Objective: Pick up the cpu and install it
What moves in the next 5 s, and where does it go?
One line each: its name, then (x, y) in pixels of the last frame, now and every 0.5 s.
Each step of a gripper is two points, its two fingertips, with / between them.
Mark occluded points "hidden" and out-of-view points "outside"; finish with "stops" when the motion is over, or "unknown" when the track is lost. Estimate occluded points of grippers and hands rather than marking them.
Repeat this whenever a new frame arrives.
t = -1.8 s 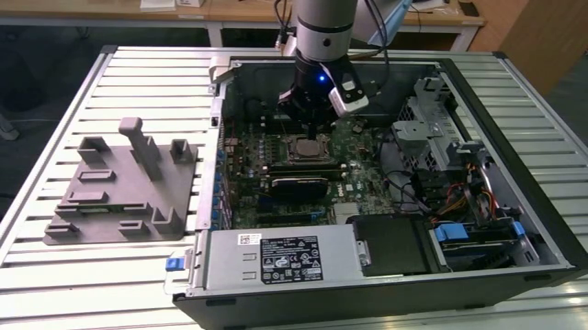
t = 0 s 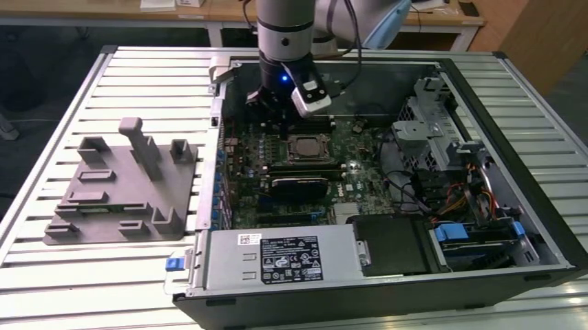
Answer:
gripper: (284, 141)/(284, 141) (281, 140)/(281, 140) (280, 138)/(280, 138) (280, 136)/(280, 136) (276, 136)/(276, 136) (275, 131)/(275, 131) (275, 127)/(275, 127) stops

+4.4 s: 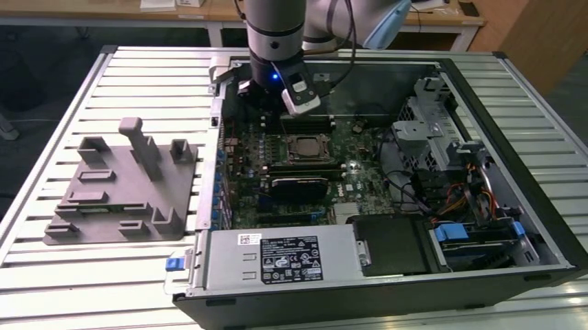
metal CPU socket lever: (281, 123) (280, 123) (280, 123) (280, 123) (282, 122) (286, 121) (293, 123) (302, 128) stops
gripper: (276, 126)/(276, 126) (274, 126)/(274, 126) (272, 125)/(272, 125) (272, 122)/(271, 122) (274, 122)/(274, 122) (282, 121)/(281, 121) (291, 121)/(290, 121) (300, 121)/(300, 121) (305, 121)/(305, 121) stops

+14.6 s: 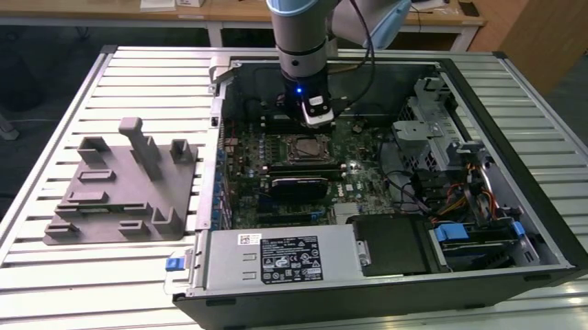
gripper: (311, 137)/(311, 137) (312, 137)/(312, 137) (312, 136)/(312, 136) (312, 134)/(312, 134) (313, 132)/(312, 132) (313, 132)/(312, 132) (311, 134)/(311, 134) (309, 137)/(308, 137) (307, 141)/(307, 141) (306, 147)/(306, 147) (306, 150)/(306, 150)

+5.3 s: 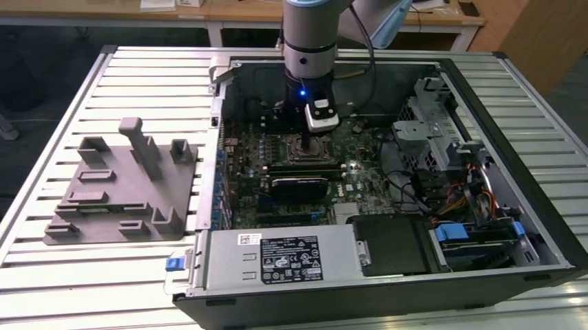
gripper: (306, 150)/(306, 150) (306, 149)/(306, 149) (307, 145)/(306, 145) (307, 142)/(307, 142) (307, 142)/(307, 142) (310, 142)/(310, 142) stops

